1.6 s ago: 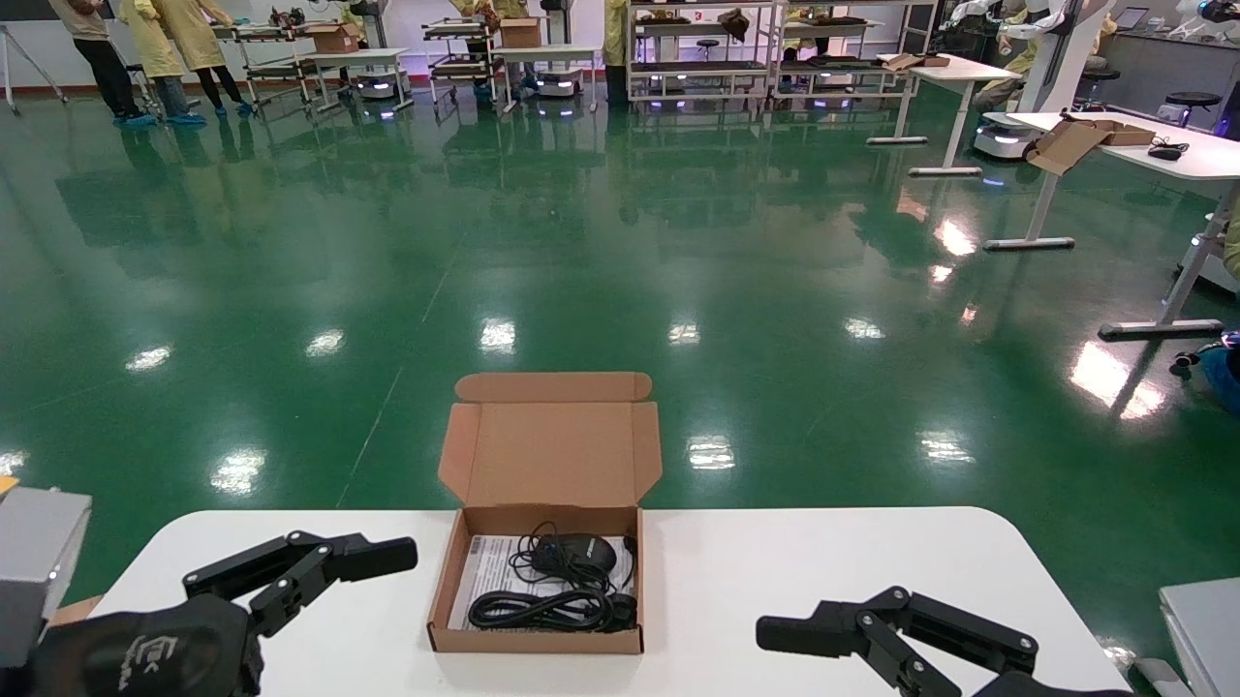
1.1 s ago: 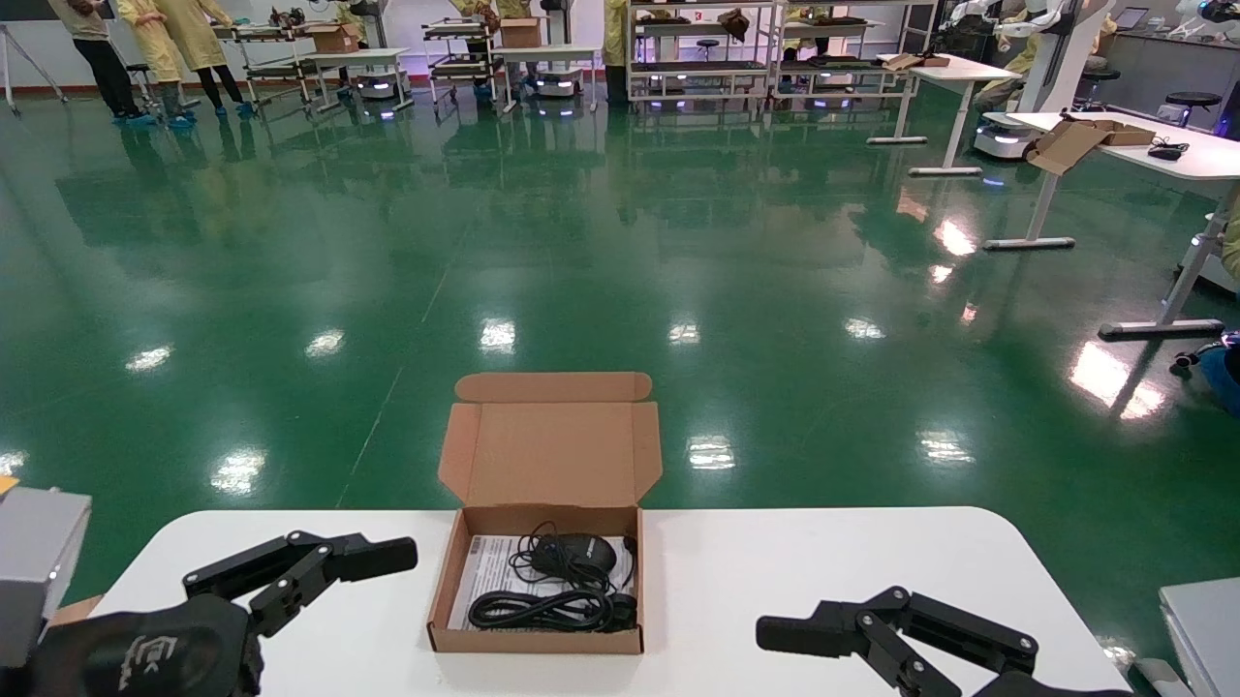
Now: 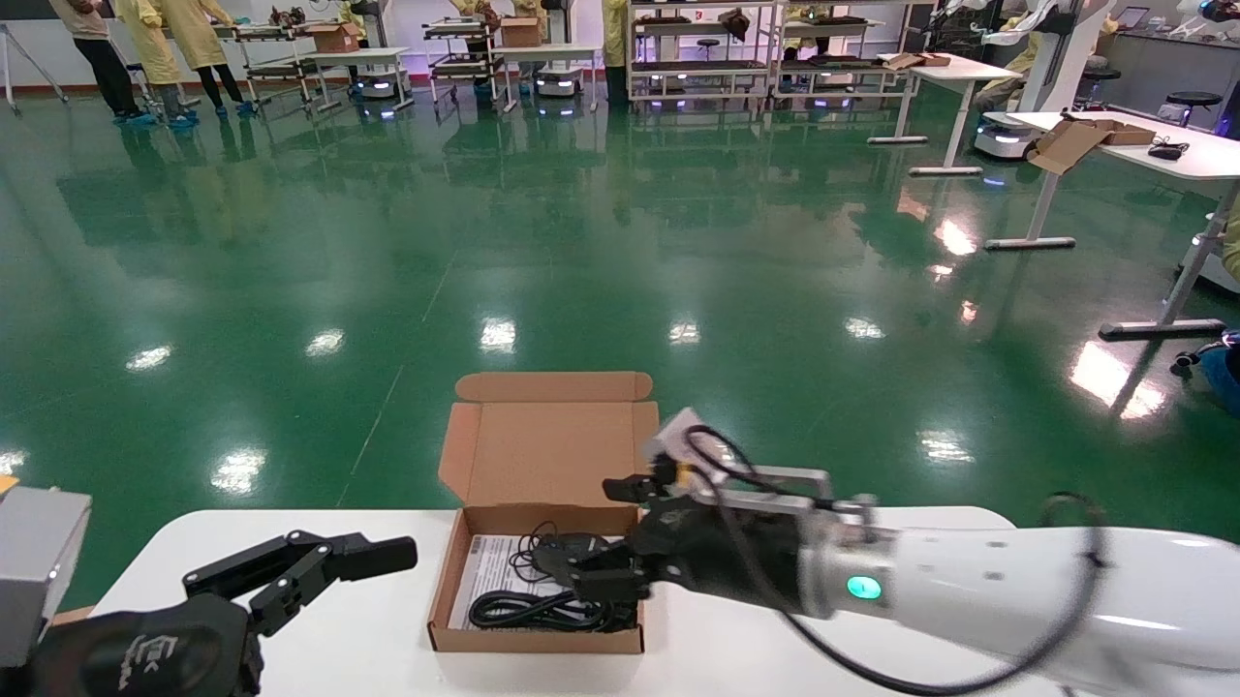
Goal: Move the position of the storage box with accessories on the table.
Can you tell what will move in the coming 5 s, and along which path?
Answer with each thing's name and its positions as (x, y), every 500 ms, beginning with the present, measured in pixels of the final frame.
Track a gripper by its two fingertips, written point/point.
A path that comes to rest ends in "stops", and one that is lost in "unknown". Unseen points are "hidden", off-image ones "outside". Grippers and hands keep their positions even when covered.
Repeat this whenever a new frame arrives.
open cardboard box with accessories: (544, 513) (544, 513) (544, 513) (544, 513) (544, 513) (539, 517) (515, 536) (508, 542) (536, 470) (665, 328) (851, 328)
robot's right gripper: (556, 563)/(608, 508) (578, 570)/(634, 531) (614, 597)/(670, 565) (620, 593)/(678, 569) (617, 594)/(671, 576) (618, 593)/(654, 583) (628, 588)/(640, 585) (636, 588)/(639, 586) (671, 497)/(673, 496) (805, 329)/(808, 328) (1019, 335)/(1022, 334)

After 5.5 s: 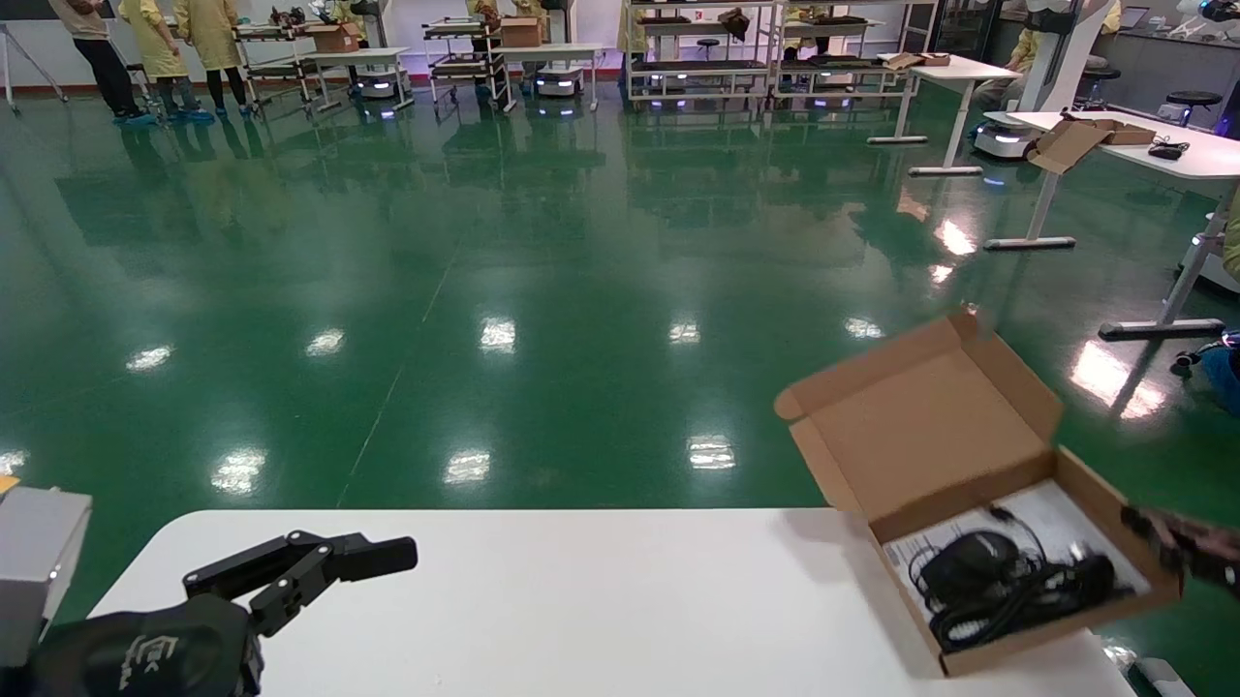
open cardboard box with accessories: (975, 490) (963, 522) (960, 528) stops
robot's right gripper: (1100, 496)/(1104, 496) (1101, 573)/(1105, 573) (1121, 585)/(1125, 585) (1105, 583)/(1109, 583) (1094, 586)/(1098, 586) (1088, 588)/(1092, 588) (1083, 573)/(1096, 571) (1078, 496)/(1120, 488) (1043, 385)/(1106, 369) (1009, 377)/(1073, 356) (908, 415)/(957, 382)

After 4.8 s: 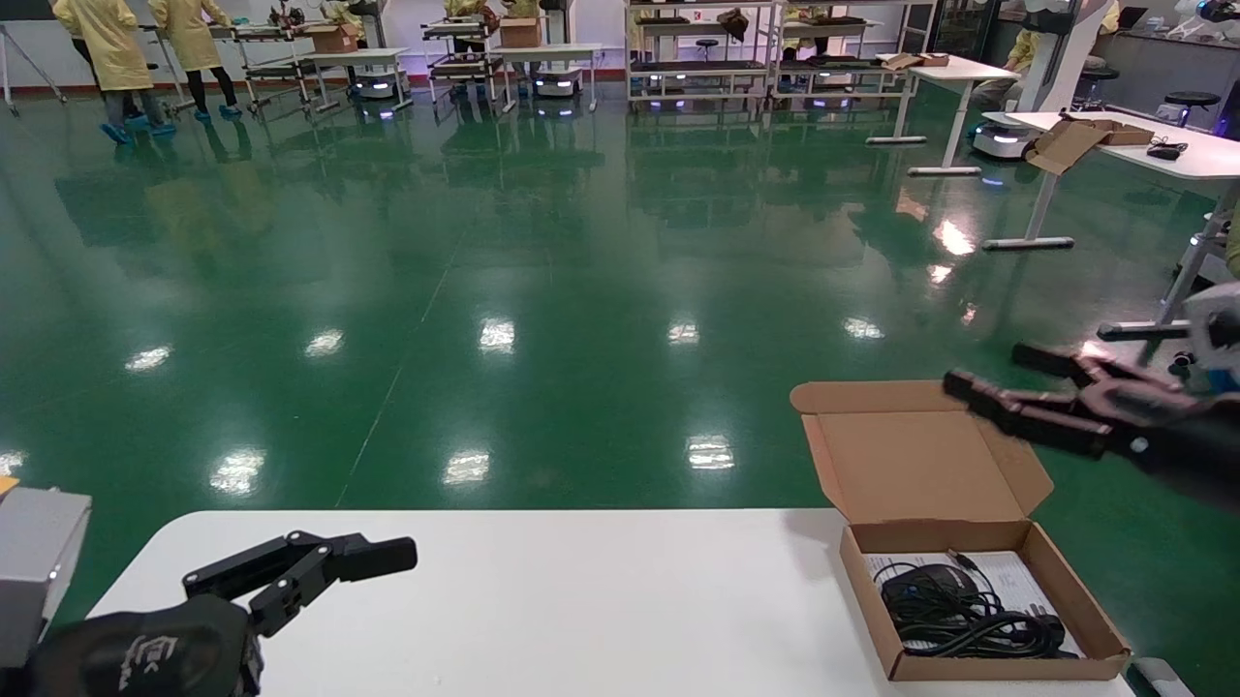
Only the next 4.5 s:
robot's right gripper: (947, 397)/(1002, 370) (862, 451)/(902, 405) (808, 564)/(833, 476) outside/(788, 626) outside outside outside/(780, 695) stops

